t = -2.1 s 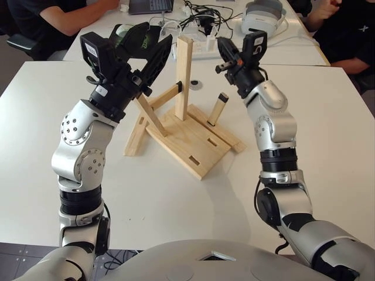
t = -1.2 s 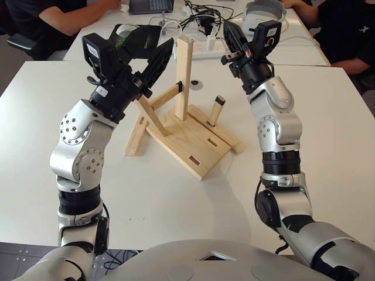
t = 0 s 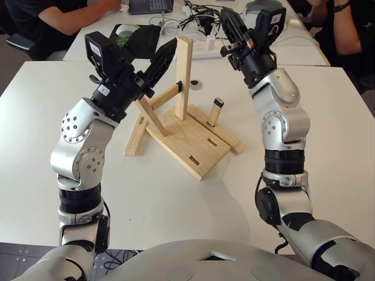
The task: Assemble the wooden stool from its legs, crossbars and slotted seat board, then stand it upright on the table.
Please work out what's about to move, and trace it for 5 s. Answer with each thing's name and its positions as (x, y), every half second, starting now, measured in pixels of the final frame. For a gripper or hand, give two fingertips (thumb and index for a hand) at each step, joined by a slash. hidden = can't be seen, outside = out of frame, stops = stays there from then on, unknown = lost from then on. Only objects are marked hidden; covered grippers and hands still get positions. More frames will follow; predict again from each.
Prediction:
wooden seat board with two legs: (180, 121) (180, 121) (180, 121) (180, 121) (180, 121) (180, 121) (180, 122) (179, 122) (176, 123) (168, 123) (168, 123)
wooden leg with crossbar: (217, 123) (217, 123) (217, 123) (217, 123) (217, 123) (217, 123) (217, 123) (219, 120) (218, 119) (230, 100) (279, 23)
left gripper: (176, 38)/(152, 26) (181, 42)/(158, 29) (180, 46)/(157, 32) (172, 44)/(149, 31) (164, 40)/(142, 28) (166, 40)/(143, 28) (166, 35)/(142, 18) (136, 56)/(116, 36) (133, 80)/(117, 61) (129, 63)/(114, 46) (93, 7)/(68, 0)
right gripper: (222, 9)/(232, 11) (216, 41)/(225, 42) (223, 49)/(231, 50) (228, 75)/(238, 70) (224, 129)/(235, 118) (223, 140)/(234, 128) (224, 143)/(233, 131) (223, 140)/(234, 131) (223, 139)/(233, 130) (230, 124)/(241, 116) (263, 52)/(278, 52)
person's left hand on the right: outside (301, 11)/(305, 6) (308, 6)/(308, 2) (317, 2)/(314, 0) (318, 0)/(314, 0) (291, 1)/(285, 2) outside outside outside outside outside
person's right hand on the right: (322, 1)/(313, 0) (305, 2)/(298, 3) (304, 4)/(298, 3) (308, 5)/(300, 3) (307, 6)/(297, 3) (305, 6)/(299, 3) (287, 3)/(280, 2) outside outside (325, 2)/(319, 0) outside

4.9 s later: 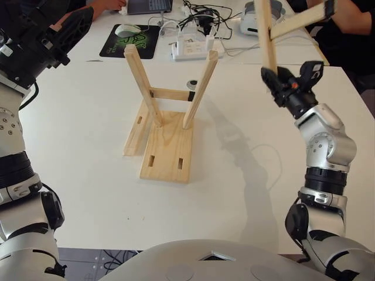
wooden leg with crossbar: (278, 32) (281, 8) (261, 11) (212, 18) (187, 24) (179, 28) (177, 31) (172, 37) (167, 43) (163, 47) (160, 42)
left gripper: (92, 8)/(67, 0) (94, 6)/(71, 0) (106, 12)/(86, 6) (132, 35)/(119, 22) (137, 28)/(124, 19) (136, 0)/(119, 0) (140, 0)/(125, 0) (134, 0)/(123, 0) (129, 0)/(121, 0) (126, 0)/(120, 0) (122, 0)/(116, 0)
right gripper: (262, 68)/(277, 67) (267, 14)/(281, 17) (248, 10)/(263, 14) (200, 23)/(217, 26) (182, 42)/(200, 43) (182, 60)/(201, 58) (182, 65)/(200, 62) (178, 77)/(196, 71) (175, 89)/(192, 80) (175, 95)/(190, 85) (179, 101)/(188, 87)
person's left hand on the right: outside outside outside (313, 3)/(305, 3) (322, 8)/(311, 10) (332, 16)/(320, 14) (334, 22)/(324, 21) (330, 30)/(322, 30) (326, 38)/(320, 39) outside outside
person's right hand on the right: outside outside outside (308, 1)/(301, 1) (312, 5)/(306, 9) (313, 7)/(307, 13) (310, 4)/(305, 7) (316, 9)/(312, 14) (322, 15)/(320, 21) (322, 35)/(322, 43) outside

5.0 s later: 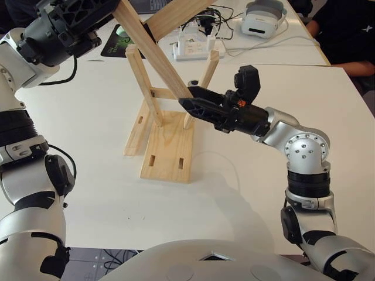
wooden seat board with two legs: (168, 123) (168, 123) (170, 121) (172, 118) (174, 117) (175, 118) (176, 118) (177, 117) (179, 116) stops
wooden leg with crossbar: (160, 42) (161, 55) (161, 77) (160, 99) (160, 117) (159, 122) (152, 125) (150, 126) (152, 128) (159, 130) (161, 132)
left gripper: (122, 0)/(116, 0) (129, 5)/(123, 0) (140, 42)/(135, 35) (151, 80)/(146, 69) (160, 111)/(156, 98) (158, 117)/(155, 103) (150, 125)/(147, 111) (147, 131)/(145, 116) (149, 133)/(147, 118) (156, 137)/(156, 121) (159, 138)/(158, 122)
right gripper: (179, 101)/(188, 87) (188, 167)/(194, 150) (186, 166)/(191, 148) (185, 165)/(188, 146) (184, 165)/(186, 145) (186, 166)/(187, 146) (187, 166)/(188, 146) (187, 165)/(189, 146) (187, 165)/(189, 145) (188, 164)/(189, 145) (192, 162)/(194, 143)

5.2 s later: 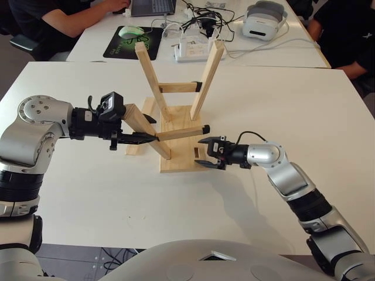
slotted wooden leg: (141, 128) (141, 128) (141, 128) (141, 128) (141, 128) (141, 128) (141, 128) (140, 128) (139, 126) (139, 115) (157, 80)
left gripper: (158, 138)/(156, 122) (159, 139)/(158, 123) (160, 140)/(159, 125) (159, 146)/(155, 127) (143, 150)/(138, 124) (142, 147)/(128, 130) (144, 142)/(121, 137) (146, 145)/(126, 140) (142, 141)/(126, 137) (141, 127)/(129, 123) (163, 82)/(152, 79)
right gripper: (195, 160)/(197, 142) (196, 161)/(198, 142) (197, 162)/(199, 143) (197, 163)/(199, 144) (197, 163)/(199, 144) (197, 164)/(199, 145) (197, 166)/(199, 146) (195, 166)/(196, 146) (194, 166)/(196, 146) (198, 154)/(201, 136) (221, 99)/(229, 87)
person's hand on the left: (126, 3)/(129, 3) (127, 6)/(130, 8) (127, 10)/(131, 13) (127, 10)/(131, 13) (127, 8)/(131, 12) (127, 9)/(131, 12) (127, 9)/(131, 13) (124, 9)/(128, 13) (124, 9)/(128, 13) (124, 8)/(128, 12) outside

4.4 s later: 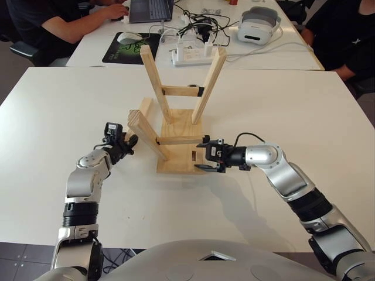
slotted wooden leg: (136, 122) (154, 87) (171, 52) (189, 16) (186, 16) (192, 24) (199, 28) (212, 30) (247, 34) (260, 61) (260, 96)
left gripper: (137, 136)/(124, 132) (159, 91)/(148, 88) (181, 46)/(171, 44) (203, 1)/(195, 0) (192, 2)/(185, 0) (190, 22)/(181, 10) (192, 35)/(183, 19) (187, 53)/(180, 35) (153, 107)/(149, 83) (144, 131)/(141, 106) (142, 133)/(138, 108)
right gripper: (194, 165)/(196, 146) (216, 110)/(223, 97) (238, 55)/(251, 49) (261, 0)/(278, 0) (266, 0)/(283, 0) (245, 0)/(265, 0) (245, 0)/(260, 0) (253, 0)/(261, 4) (273, 0)/(274, 24) (271, 38)/(271, 55) (252, 91)/(255, 89)
person's hand on the left: (124, 8)/(128, 12) outside outside outside outside (124, 2)/(128, 3) (124, 2)/(128, 3) (124, 2)/(128, 3) (125, 1)/(129, 2) (124, 1)/(128, 2) (122, 1)/(126, 0)

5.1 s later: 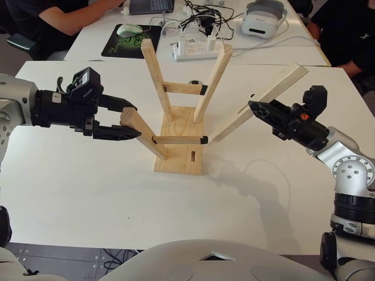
wooden seat board with two legs: (182, 116) (181, 116) (181, 115) (179, 115) (176, 115) (175, 114) (178, 110) (184, 106) (191, 100) stops
wooden leg with crossbar: (156, 135) (155, 134) (154, 133) (151, 133) (146, 132) (143, 130) (143, 120) (145, 113) (149, 103) stops
slotted wooden leg: (260, 103) (244, 114) (228, 124) (217, 130) (209, 132) (202, 133) (199, 129) (198, 124) (196, 117) stops
left gripper: (141, 134)/(137, 109) (140, 132)/(137, 108) (140, 131)/(137, 106) (142, 131)/(138, 107) (145, 132)/(141, 109) (142, 106)/(134, 88) (116, 0)/(100, 0) outside (176, 79)/(167, 75) (180, 104)/(173, 101) (176, 85)/(168, 83)
right gripper: (248, 102)/(252, 95) (232, 116)/(236, 106) (216, 130)/(221, 117) (204, 138)/(211, 123) (197, 142)/(204, 127) (190, 144)/(199, 129) (187, 139)/(197, 125) (186, 134)/(195, 120) (184, 125)/(194, 114) stops

